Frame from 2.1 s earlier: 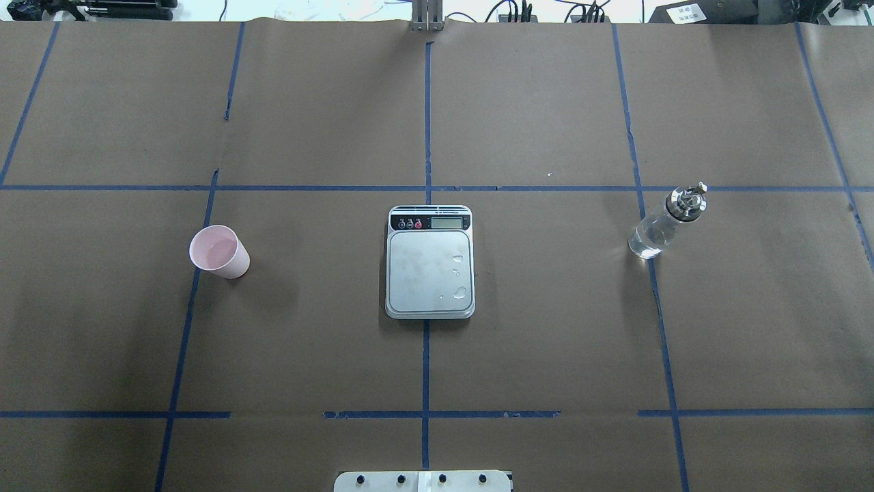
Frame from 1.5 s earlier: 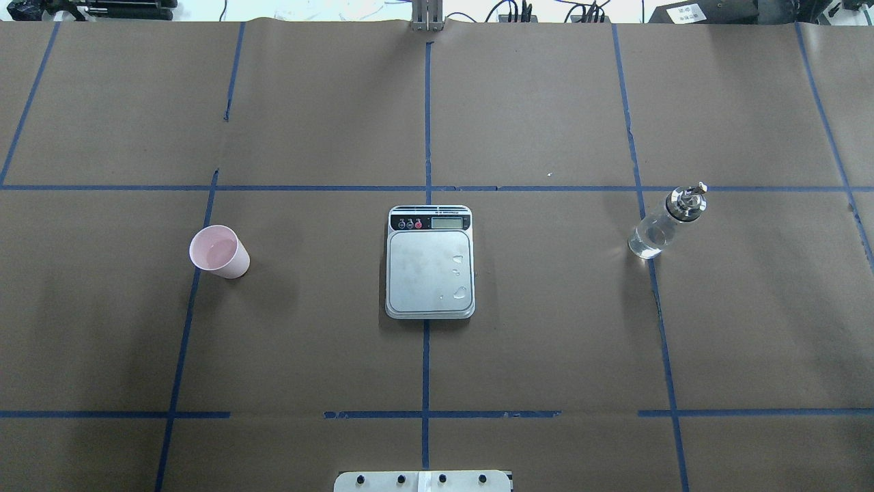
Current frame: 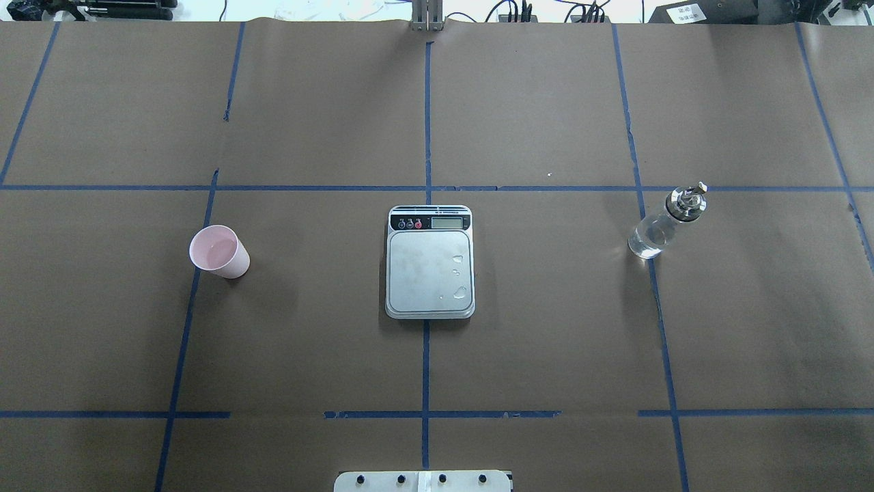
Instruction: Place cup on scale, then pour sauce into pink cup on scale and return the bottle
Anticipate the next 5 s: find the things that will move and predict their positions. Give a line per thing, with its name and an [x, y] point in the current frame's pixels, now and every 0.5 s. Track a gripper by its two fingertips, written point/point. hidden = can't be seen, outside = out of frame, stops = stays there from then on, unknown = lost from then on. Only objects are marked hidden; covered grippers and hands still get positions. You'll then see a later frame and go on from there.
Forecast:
pink cup: [220, 253] [220, 253] [220, 253] [220, 253] [224, 251] [229, 248] [233, 246] [236, 244] [279, 221] [328, 196] [396, 207]
left gripper: outside outside [31, 131]/[30, 141] [182, 236]/[182, 245] [197, 239]/[198, 250] [210, 240]/[212, 252] [223, 242]/[226, 254] [232, 238]/[235, 249] [278, 209]/[277, 220] [330, 175]/[324, 187] [403, 182]/[392, 198]

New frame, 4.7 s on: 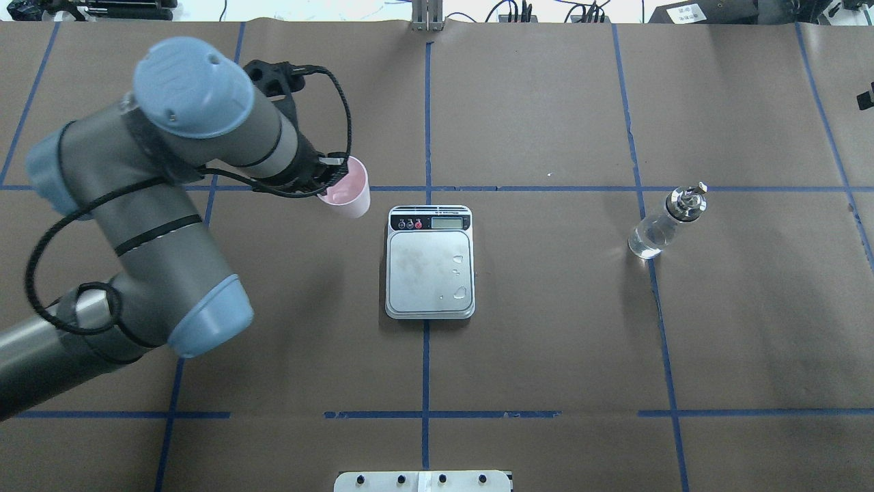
pink cup: [344, 187] [410, 216] [424, 238] [426, 251] stops
left gripper: [347, 164]/[339, 176] [418, 190]/[407, 206] [432, 216]/[420, 230] [426, 220]/[415, 235] [371, 181]/[364, 200] [217, 123]/[211, 143] outside outside outside outside outside
right gripper: [860, 109]/[858, 97] [860, 109]/[857, 97] [859, 109]/[856, 97] [858, 108]/[855, 95] [848, 103]/[845, 89] [793, 111]/[793, 96] [714, 164]/[725, 148] [633, 237]/[661, 222] [630, 234]/[678, 227] [640, 224]/[687, 227] [639, 222]/[688, 225]

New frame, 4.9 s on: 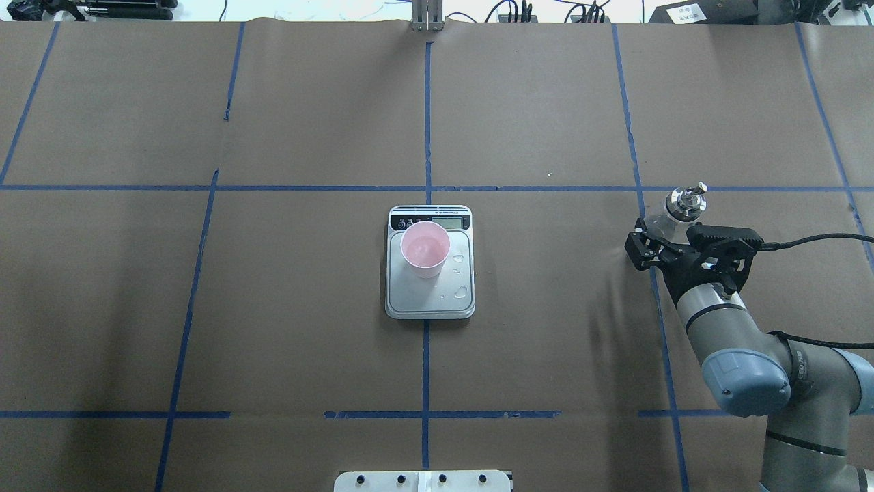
clear glass bottle with metal spout: [665, 225] [665, 225] [665, 225] [665, 225] [664, 224] [661, 220] [656, 206] [638, 192] [603, 184] [585, 182] [572, 178]
right gripper: [639, 223]/[688, 225] [640, 219]/[689, 222] [642, 214]/[689, 220] [646, 210]/[689, 218] [648, 205]/[686, 215] [645, 199]/[682, 210] [635, 186]/[678, 196] [614, 173]/[662, 181] [585, 168]/[629, 163] [568, 169]/[615, 151] [557, 173]/[588, 144]

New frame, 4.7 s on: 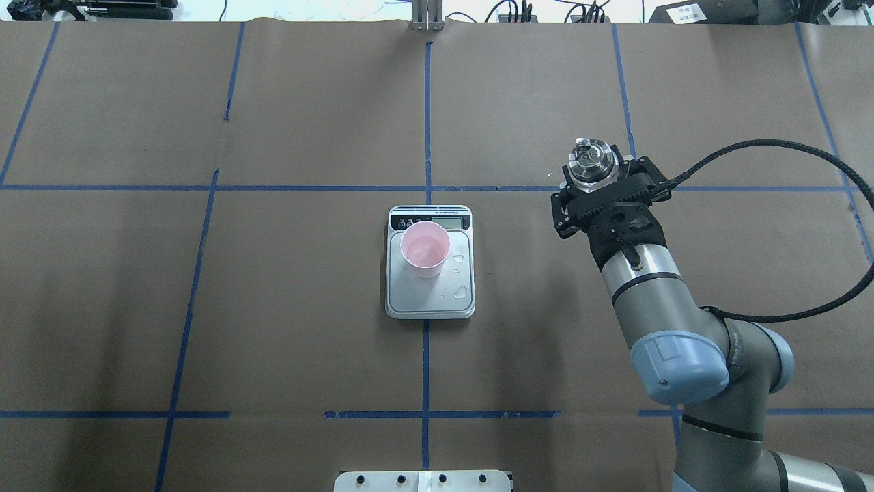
clear glass bottle with metal spout: [584, 182] [566, 176] [557, 187] [549, 201] [538, 198] [525, 197] [527, 193] [530, 189] stops
right gripper: [567, 169]/[615, 150] [552, 174]/[575, 142] [544, 183]/[557, 154] [537, 193]/[541, 169] [523, 190]/[527, 168] [505, 190]/[511, 168] [504, 188]/[510, 166] [504, 187]/[511, 163] stops

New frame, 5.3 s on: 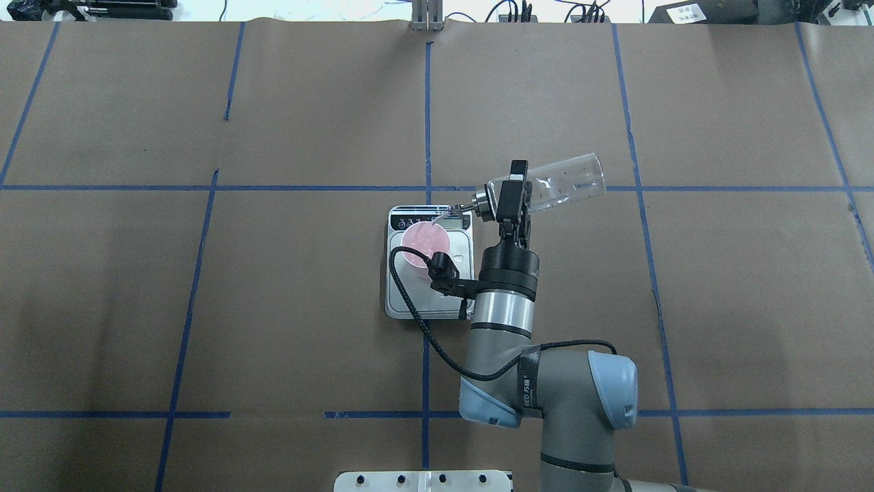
clear glass bottle with metal spout: [538, 187] [538, 207] [520, 216] [501, 221] [537, 209] [588, 215] [613, 219] [657, 231] stops
right gripper: [513, 184]/[519, 161] [537, 201]/[529, 177] [534, 211]/[523, 185] [490, 239]/[519, 193] [515, 200]/[561, 195] [566, 197]/[610, 205] [593, 198]/[635, 210] [637, 208]/[679, 221] stops

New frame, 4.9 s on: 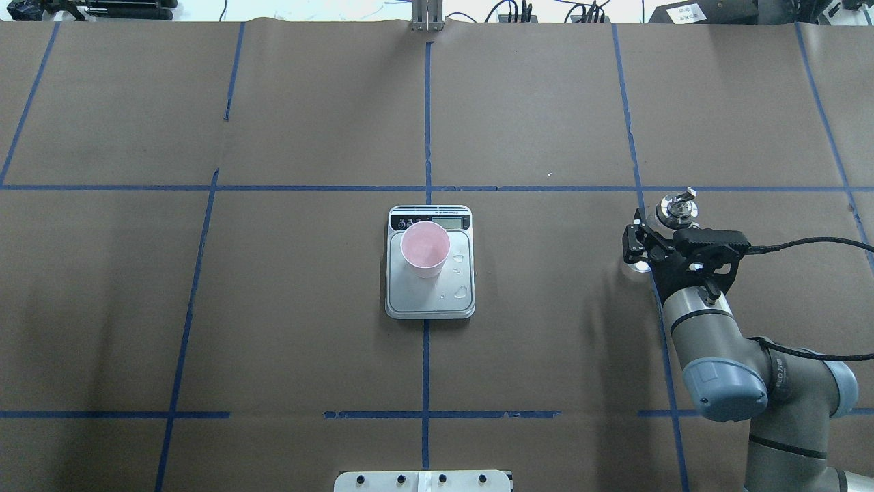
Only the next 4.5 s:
right gripper: [639, 212]/[679, 224] [633, 214]/[691, 220] [632, 213]/[695, 218] [629, 224]/[692, 229] [637, 241]/[700, 245] [662, 256]/[726, 255] [688, 270]/[752, 266] [703, 279]/[767, 272] outside outside

